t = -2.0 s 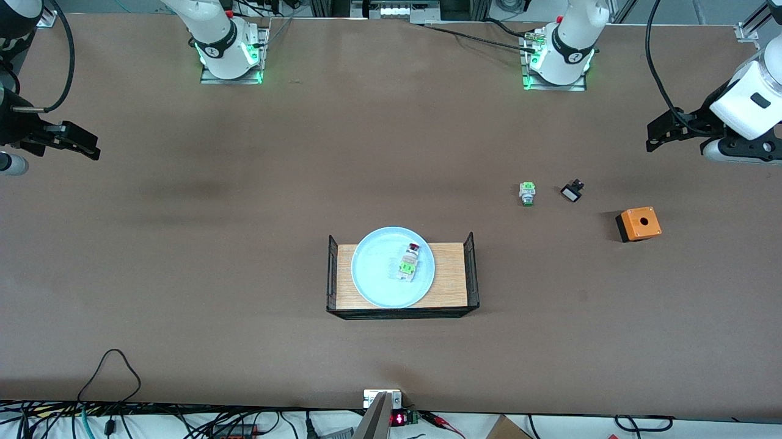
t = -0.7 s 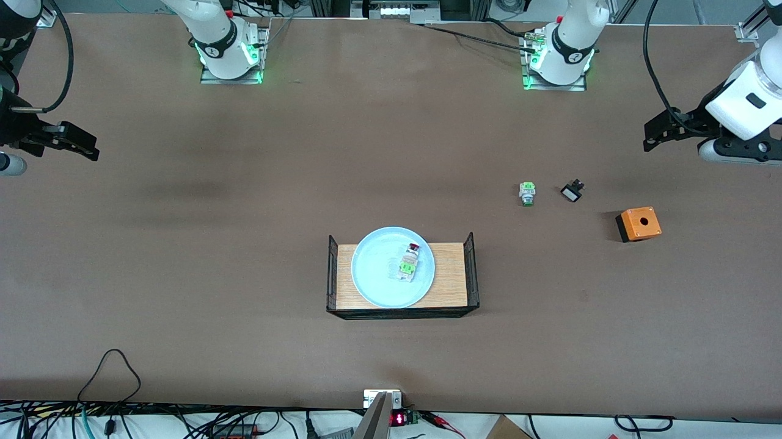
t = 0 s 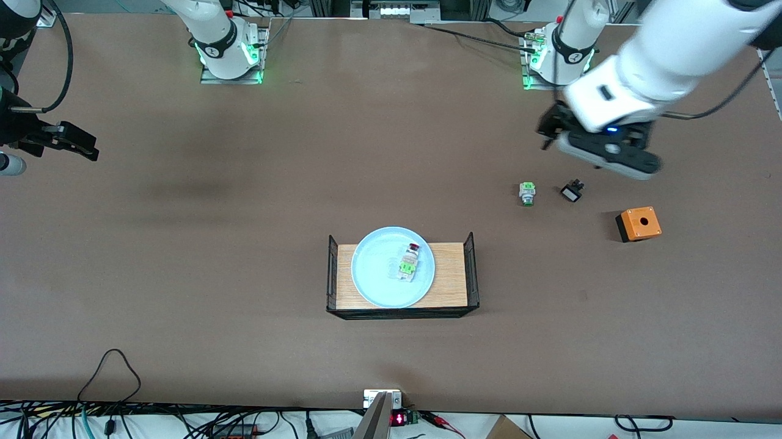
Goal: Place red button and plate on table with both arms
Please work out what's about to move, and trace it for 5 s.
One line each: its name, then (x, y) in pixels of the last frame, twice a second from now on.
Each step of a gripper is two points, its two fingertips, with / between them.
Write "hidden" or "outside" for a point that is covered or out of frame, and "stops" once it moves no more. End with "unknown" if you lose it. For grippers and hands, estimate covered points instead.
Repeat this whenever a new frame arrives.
robot's left gripper: (546, 146)/(594, 164) (464, 173)/(509, 194) (410, 221)/(452, 237) (383, 240)/(420, 256) (382, 248)/(418, 263) (384, 254)/(413, 267) (390, 259)/(406, 266) (421, 237)/(439, 243) (499, 199)/(520, 202) (544, 206)/(563, 211) (550, 204)/(568, 209)

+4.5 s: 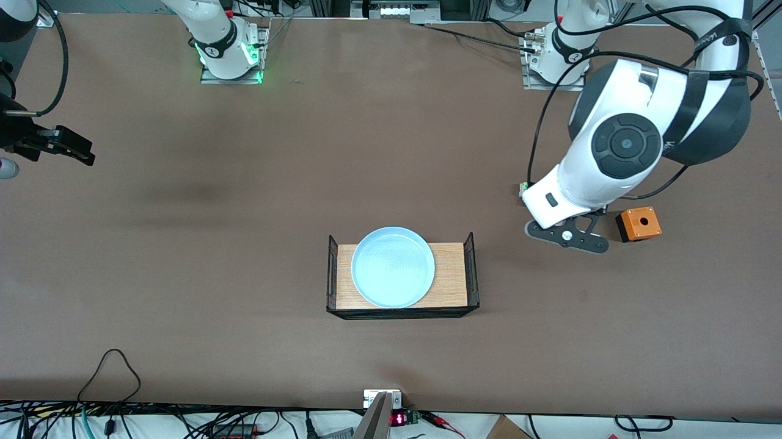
robot's left gripper: (544, 207)/(564, 211) (551, 205)/(569, 209) (559, 215)/(575, 221) (555, 224)/(570, 228) (557, 236)/(571, 240) (546, 234)/(571, 241) (556, 231)/(590, 242) (596, 202)/(638, 212) (651, 173)/(703, 178) (666, 162)/(714, 164) (666, 155)/(715, 158)
robot's right gripper: (40, 157)/(91, 161) (39, 157)/(90, 161) (46, 151)/(95, 155) (108, 139)/(153, 151) (203, 132)/(243, 148) (269, 148)/(300, 171) (319, 176)/(347, 202) (344, 203)/(368, 230) (352, 219)/(372, 246) (357, 221)/(377, 248) (358, 223)/(377, 250)

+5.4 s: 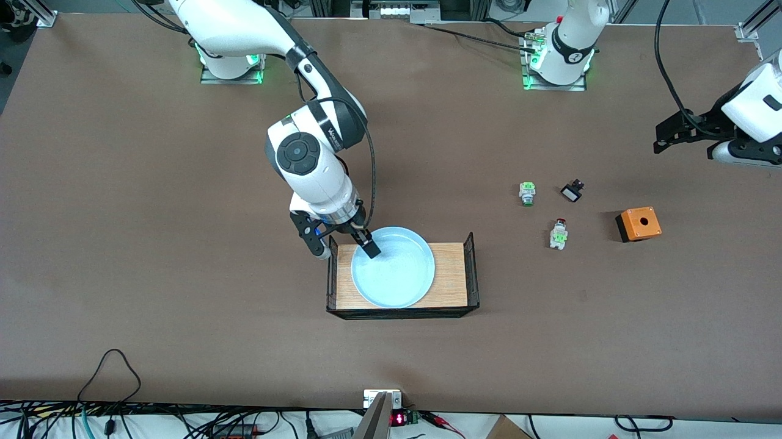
light blue plate: (392, 267) (392, 265) (392, 268) (389, 260) (384, 248) (360, 227) (289, 209) (226, 201) (213, 199) (216, 192) (212, 188)
robot's right gripper: (357, 224)/(376, 251) (366, 232)/(375, 248) (375, 238)/(376, 239) (382, 236)/(382, 237) (380, 222)/(381, 223) (329, 193)/(330, 194) (252, 190)/(253, 190) (180, 191)/(181, 192) (170, 201)/(172, 201) (180, 193)/(181, 193) (179, 192)/(180, 192)

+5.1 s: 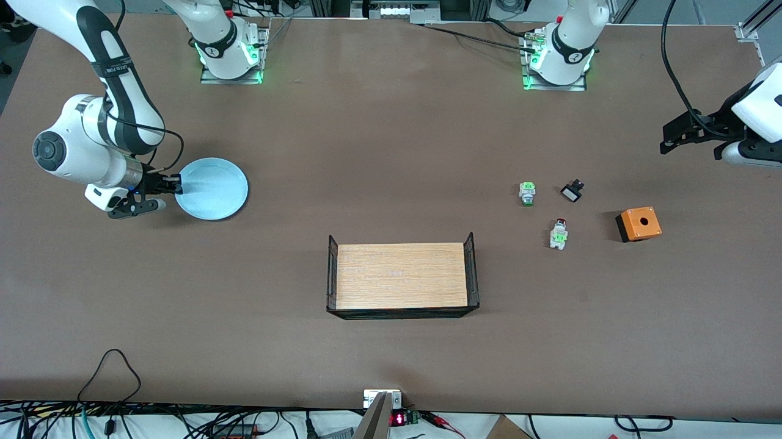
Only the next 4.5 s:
robot's right gripper: (178, 192)/(180, 192) (179, 193)/(184, 191) (153, 196)/(179, 190) (168, 194)/(200, 195) (139, 201)/(177, 202) (69, 187)/(117, 189) (28, 174)/(79, 175) (37, 157)/(86, 160) (36, 149)/(85, 153) (36, 148)/(85, 152)

